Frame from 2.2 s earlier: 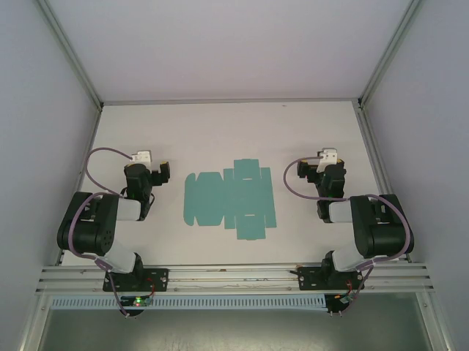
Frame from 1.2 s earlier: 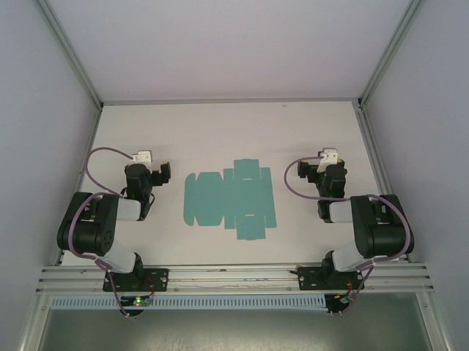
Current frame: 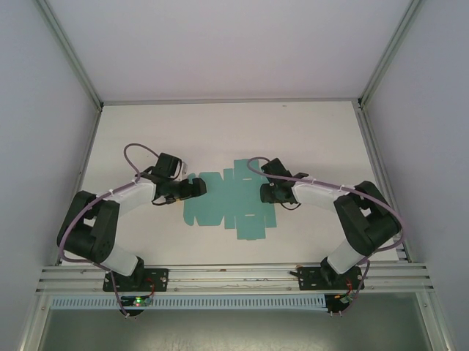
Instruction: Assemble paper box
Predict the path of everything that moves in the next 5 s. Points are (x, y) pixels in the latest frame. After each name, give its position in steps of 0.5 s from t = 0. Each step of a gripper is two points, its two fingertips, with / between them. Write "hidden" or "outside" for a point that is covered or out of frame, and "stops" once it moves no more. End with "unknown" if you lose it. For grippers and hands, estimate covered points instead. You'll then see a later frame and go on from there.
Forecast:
teal paper box blank: (232, 199) (235, 198) (236, 196) (238, 194) (239, 191) (237, 184) (235, 168) (233, 164) stops
robot's left gripper: (184, 195)/(204, 190) (187, 195)/(204, 190) (192, 194)/(206, 189) (207, 175)/(216, 171) (208, 183)/(215, 181) (207, 177)/(207, 177) (195, 176)/(195, 176) (191, 179)/(192, 179) (188, 176)/(189, 176) stops
robot's right gripper: (264, 193)/(275, 193) (267, 193)/(273, 194) (267, 193)/(272, 194) (267, 191)/(271, 192) (264, 189)/(269, 189) (262, 185)/(277, 186) (279, 171)/(291, 167) (275, 175)/(280, 171) (275, 173)/(277, 171) (272, 177)/(273, 175) (272, 177)/(273, 175)

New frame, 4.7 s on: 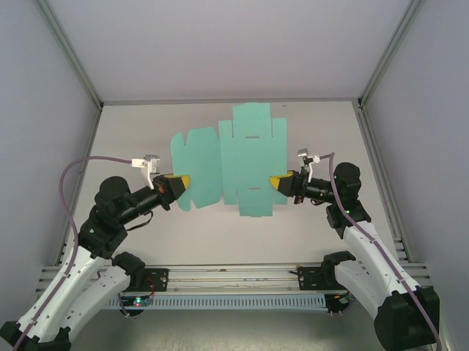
teal paper box blank: (232, 162) (230, 163) (230, 165) (230, 166) (230, 172) (232, 185) (234, 197) (233, 198) stops
robot's left gripper: (188, 177)/(188, 177) (185, 178)/(185, 178) (184, 178)/(184, 178) (186, 180)/(186, 180) (171, 200)/(191, 195) (173, 177)/(195, 170) (199, 165)/(215, 160) (199, 156)/(214, 154) (211, 171)/(222, 168) (219, 168)/(221, 167) (192, 167)/(213, 161)
robot's right gripper: (270, 179)/(270, 178) (274, 177)/(276, 175) (273, 175)/(273, 175) (267, 171)/(268, 170) (266, 163)/(267, 163) (249, 173)/(249, 173) (245, 169)/(245, 169) (245, 170)/(245, 170) (245, 170)/(245, 169) (245, 175)/(245, 175) (247, 174)/(247, 174)

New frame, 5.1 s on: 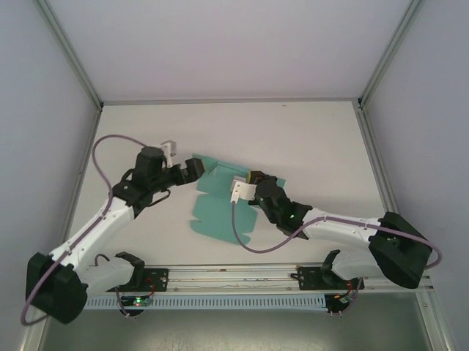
robot's left gripper: (181, 170)/(202, 164) (190, 185)/(201, 184) (203, 184)/(206, 185) (209, 185)/(212, 186) (207, 185)/(221, 190) (184, 184)/(205, 185) (203, 188)/(213, 190) (210, 184)/(213, 184) stops
robot's right gripper: (250, 172)/(250, 172) (252, 171)/(252, 170) (253, 171)/(253, 170) (252, 172)/(252, 172) (252, 173)/(253, 172) (252, 173)/(252, 173) (252, 173)/(252, 173) (252, 173)/(252, 172) (243, 181)/(244, 181) (246, 178)/(246, 177) (243, 181)/(243, 181)

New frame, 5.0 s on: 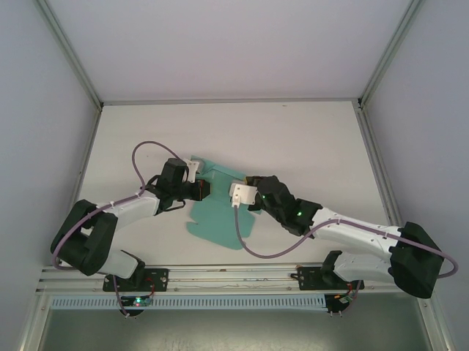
teal paper box blank: (226, 203) (219, 211) (226, 205) (225, 203) (224, 199) (226, 200) (225, 203) (224, 205) (223, 208) (222, 206) (222, 203)
robot's left gripper: (212, 186)/(212, 186) (209, 194)/(209, 194) (192, 187)/(207, 186) (217, 198)/(217, 198) (227, 192)/(227, 192) (224, 193)/(224, 193) (194, 172)/(209, 170) (209, 154)/(220, 153) (216, 173)/(223, 172) (221, 170)/(222, 169) (219, 168)/(219, 168)
robot's right gripper: (242, 181)/(242, 181) (231, 198)/(231, 198) (242, 183)/(243, 183) (240, 180)/(241, 180) (237, 187)/(237, 187) (237, 190)/(237, 190) (244, 183)/(244, 183) (241, 183)/(241, 183) (241, 185)/(241, 185) (240, 187)/(240, 187) (241, 186)/(242, 179)

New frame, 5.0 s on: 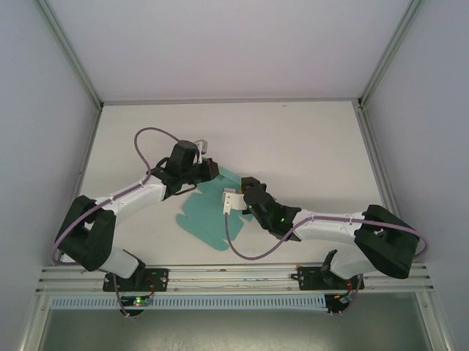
teal paper box blank: (222, 203) (229, 200) (232, 199) (231, 199) (231, 198) (232, 198) (232, 197) stops
robot's left gripper: (219, 168)/(219, 168) (219, 169)/(219, 169) (182, 173)/(200, 168) (190, 187)/(196, 186) (213, 178)/(215, 178) (226, 186)/(228, 186) (172, 148)/(196, 143) (180, 143)/(198, 142) (194, 164)/(201, 164) (199, 183)/(206, 184) (208, 179)/(218, 182)
robot's right gripper: (241, 186)/(242, 179) (247, 181)/(248, 179) (251, 178)/(251, 177) (251, 178)/(251, 177) (252, 179)/(253, 178) (253, 180)/(253, 179) (253, 175)/(253, 175) (244, 173)/(245, 172) stops

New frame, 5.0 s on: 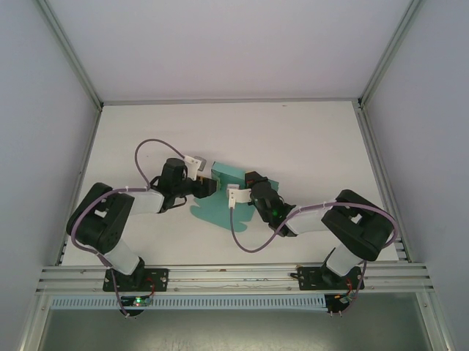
robot's left gripper: (208, 178)/(218, 182) (213, 168)/(224, 173) (207, 168)/(219, 174) (212, 171)/(221, 178) (216, 168)/(224, 174) (205, 165)/(219, 171) (191, 166)/(208, 167) (204, 164)/(212, 166) (215, 166)/(215, 166) (215, 171)/(216, 171) (191, 170)/(216, 173)
robot's right gripper: (246, 174)/(246, 173) (249, 170)/(249, 169) (247, 171)/(247, 170) (249, 173)/(249, 173) (252, 175)/(252, 174) (254, 174)/(254, 173) (254, 173)/(254, 172) stops

